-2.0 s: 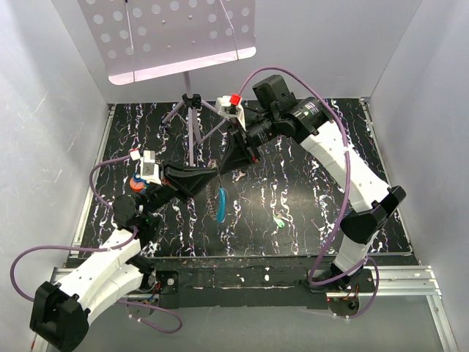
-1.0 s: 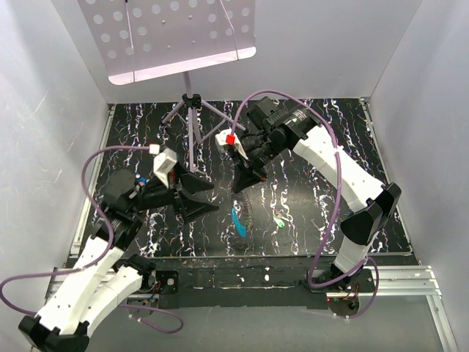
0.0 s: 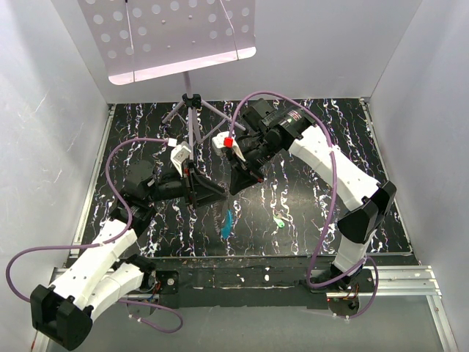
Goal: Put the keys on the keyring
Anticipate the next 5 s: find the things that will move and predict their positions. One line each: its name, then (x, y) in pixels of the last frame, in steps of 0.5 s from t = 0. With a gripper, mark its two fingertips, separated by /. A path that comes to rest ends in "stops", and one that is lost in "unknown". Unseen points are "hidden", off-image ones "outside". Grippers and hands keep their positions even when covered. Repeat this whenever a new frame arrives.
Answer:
large keyring with blue handle: (224, 211) (227, 211) (224, 212) (226, 213) (225, 213) (222, 210) (225, 203) (230, 202) (223, 203) (223, 189) (224, 181)
robot's left gripper: (224, 190)/(226, 195) (225, 190)/(226, 194) (225, 190)/(226, 193) (225, 191)/(226, 194) (222, 194)/(222, 195) (216, 181)/(216, 182) (221, 180)/(221, 182) (224, 185)/(224, 187) (222, 180)/(221, 182) (224, 159)/(223, 161) (224, 144)/(223, 146)
robot's right gripper: (230, 194)/(230, 194) (230, 194)/(230, 194) (229, 195)/(229, 195) (228, 196)/(228, 196) (228, 196)/(224, 189) (253, 174)/(250, 164) (258, 186)/(253, 175) (256, 187)/(250, 175) (256, 187)/(251, 175) (256, 189)/(251, 178) (256, 193)/(250, 183)

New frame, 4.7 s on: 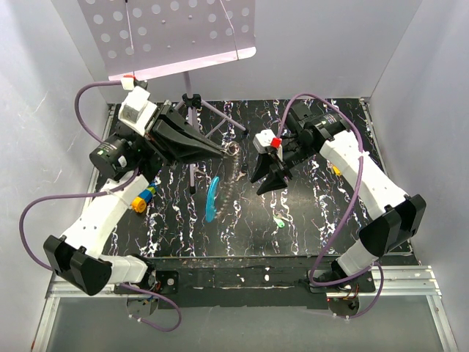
large keyring with blue handle: (223, 183) (225, 180) (228, 184) (227, 196) (222, 204) (224, 206) (230, 202) (228, 206) (225, 210) stops
robot's left gripper: (224, 150)/(223, 153) (222, 142)/(221, 144) (225, 159)/(224, 161) (226, 174)/(225, 177) (225, 178)/(224, 180) (227, 179)/(227, 181) (226, 187)/(226, 189) (224, 192)/(224, 194) stops
robot's right gripper: (256, 193)/(251, 182) (256, 193)/(250, 183) (256, 193)/(250, 183) (255, 193)/(250, 184) (255, 194)/(251, 185) (257, 194)/(254, 186) (279, 208)/(281, 202) (277, 212)/(280, 208) (275, 213)/(278, 211) stops

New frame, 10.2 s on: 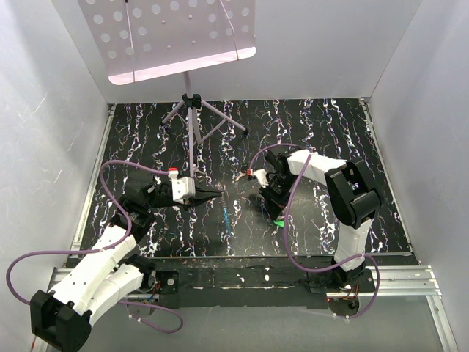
large keyring with blue handle: (226, 210) (224, 210) (222, 200) (221, 189) (223, 189) (228, 191) stops
key with green tag: (279, 221) (268, 208) (269, 165) (265, 162) (252, 173) (245, 176) (240, 176) (235, 177) (233, 178) stops
robot's left gripper: (222, 192)/(222, 194) (222, 192)/(222, 193) (221, 178)/(222, 180) (218, 164)/(218, 166) (219, 170)/(219, 173) (227, 170)/(227, 172) stops
robot's right gripper: (274, 219)/(274, 219) (272, 206)/(272, 206) (269, 162)/(269, 162) (271, 162)/(271, 162) (252, 172)/(252, 172) (246, 171)/(246, 171) (239, 172)/(239, 172) (236, 172)/(236, 172) (234, 173)/(234, 173) stops

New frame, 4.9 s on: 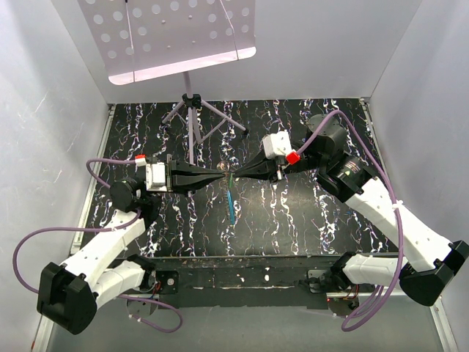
large keyring with blue handle: (229, 194) (227, 193) (222, 200) stops
robot's left gripper: (225, 172)/(225, 174) (223, 172)/(224, 174) (221, 181)/(221, 183) stops

